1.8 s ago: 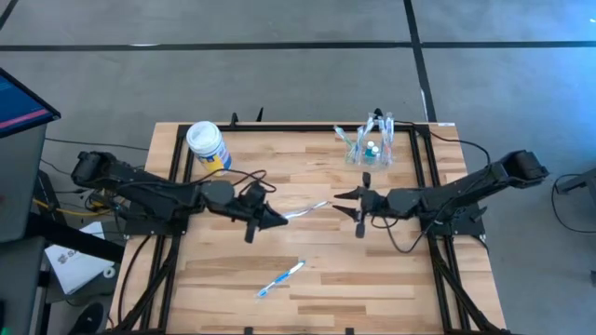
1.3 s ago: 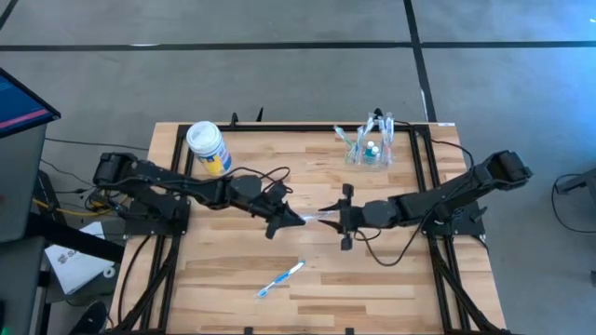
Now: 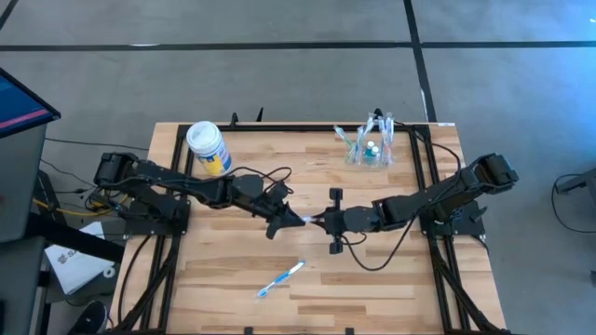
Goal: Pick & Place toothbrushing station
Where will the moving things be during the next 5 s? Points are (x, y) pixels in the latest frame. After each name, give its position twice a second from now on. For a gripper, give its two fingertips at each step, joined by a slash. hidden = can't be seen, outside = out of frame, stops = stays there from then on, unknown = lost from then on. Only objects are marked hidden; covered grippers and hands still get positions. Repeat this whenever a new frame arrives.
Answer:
wrapped pale toothbrush: (320, 219) (320, 219) (320, 212) (320, 195) (319, 177) (337, 157) (352, 143) (358, 138) stops
robot's left gripper: (305, 223)/(305, 223) (305, 223)/(305, 223) (302, 220)/(302, 223) (298, 225)/(297, 228) (298, 229)/(297, 232) (296, 234)/(296, 237) (295, 230)/(295, 233) stops
robot's right gripper: (310, 220)/(310, 218) (310, 220)/(310, 219) (311, 217)/(311, 217) (309, 197)/(309, 197) (312, 177)/(312, 177) (331, 151)/(332, 151) (349, 136)/(350, 135) (354, 128)/(354, 128) (353, 125)/(353, 125) stops

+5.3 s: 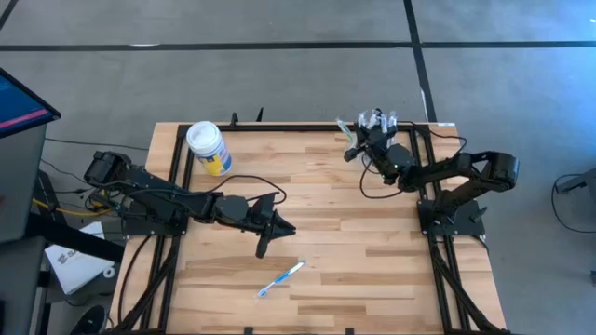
wrapped pale toothbrush: (360, 134) (360, 134) (356, 137) (353, 140) (351, 141) stops
robot's left gripper: (296, 229)/(295, 232) (296, 229)/(295, 232) (296, 229)/(295, 232) (296, 229)/(295, 232) (296, 229)/(295, 232) (296, 229)/(295, 232) (296, 229)/(295, 232) (295, 233)/(295, 236) (287, 253)/(286, 257) (264, 274)/(264, 277) (253, 287)/(253, 293)
robot's right gripper: (355, 123)/(356, 123) (356, 123)/(356, 123) (351, 128)/(351, 128) (347, 134)/(347, 134) (346, 136)/(348, 135) (345, 136)/(350, 133) (348, 131)/(355, 127) (347, 137)/(353, 132) (336, 168)/(341, 161) (334, 182)/(337, 175) (334, 181)/(337, 174)

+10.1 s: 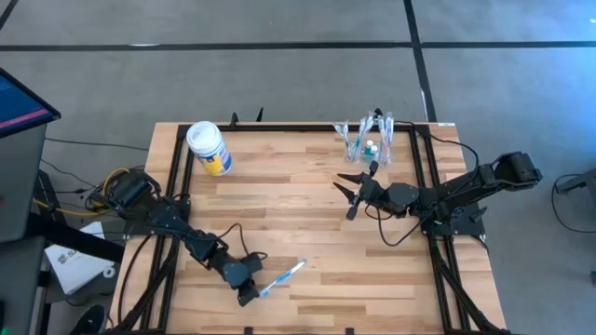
wrapped blue toothbrush: (282, 278) (282, 268) (288, 245) (295, 221) (299, 209) (299, 209) (297, 213) (297, 214) (300, 212) (312, 200) (324, 180)
robot's left gripper: (258, 295)/(258, 295) (269, 289)/(269, 289) (280, 263)/(280, 263) (292, 234)/(292, 234) (297, 217)/(297, 217) (297, 218)/(297, 218) (297, 218)/(297, 218) (297, 218)/(297, 218) (295, 222)/(295, 225) (289, 217)/(286, 222) (289, 231)/(287, 236)
robot's right gripper: (334, 182)/(337, 175) (334, 182)/(337, 175) (333, 183)/(337, 176) (329, 195)/(331, 187) (318, 211)/(319, 202) (300, 214)/(300, 206) (292, 216)/(293, 208) (293, 213)/(293, 213) (293, 213)/(293, 213) (306, 199)/(306, 199) (318, 179)/(318, 179)

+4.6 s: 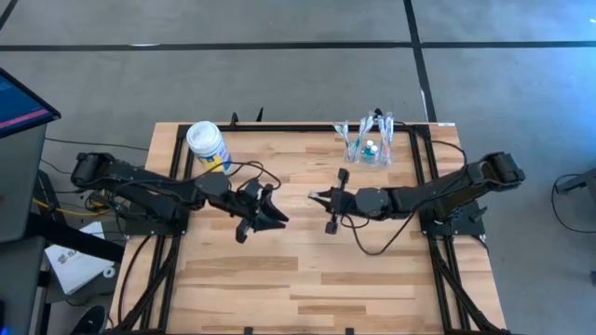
wrapped blue toothbrush: (314, 197) (326, 176) (339, 157) (351, 149) (359, 142) (364, 139) (365, 139) (356, 139) stops
robot's left gripper: (288, 220)/(286, 225) (289, 232)/(286, 237) (288, 236)/(285, 242) (286, 242)/(283, 248) (288, 237)/(286, 243) stops
robot's right gripper: (309, 196)/(309, 196) (319, 175)/(319, 175) (333, 156)/(333, 156) (346, 146)/(346, 146) (358, 135)/(358, 135) (363, 131)/(363, 131) (366, 131)/(366, 131) (358, 135)/(358, 135) (352, 138)/(353, 138) stops

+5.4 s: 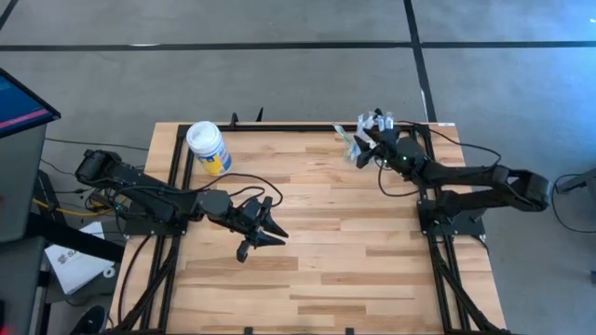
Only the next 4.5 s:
robot's left gripper: (288, 237)/(286, 243) (288, 237)/(286, 243) (288, 237)/(286, 243) (278, 224)/(277, 231) (256, 205)/(256, 212) (241, 198)/(241, 204) (238, 203)/(237, 209) stops
robot's right gripper: (354, 135)/(362, 130) (358, 142)/(366, 134) (357, 178)/(359, 168) (366, 201)/(367, 193) (372, 204)/(373, 198) (386, 201)/(387, 196) (386, 213)/(385, 208) (375, 204)/(375, 199) (372, 198)/(372, 193) (376, 190)/(377, 186)

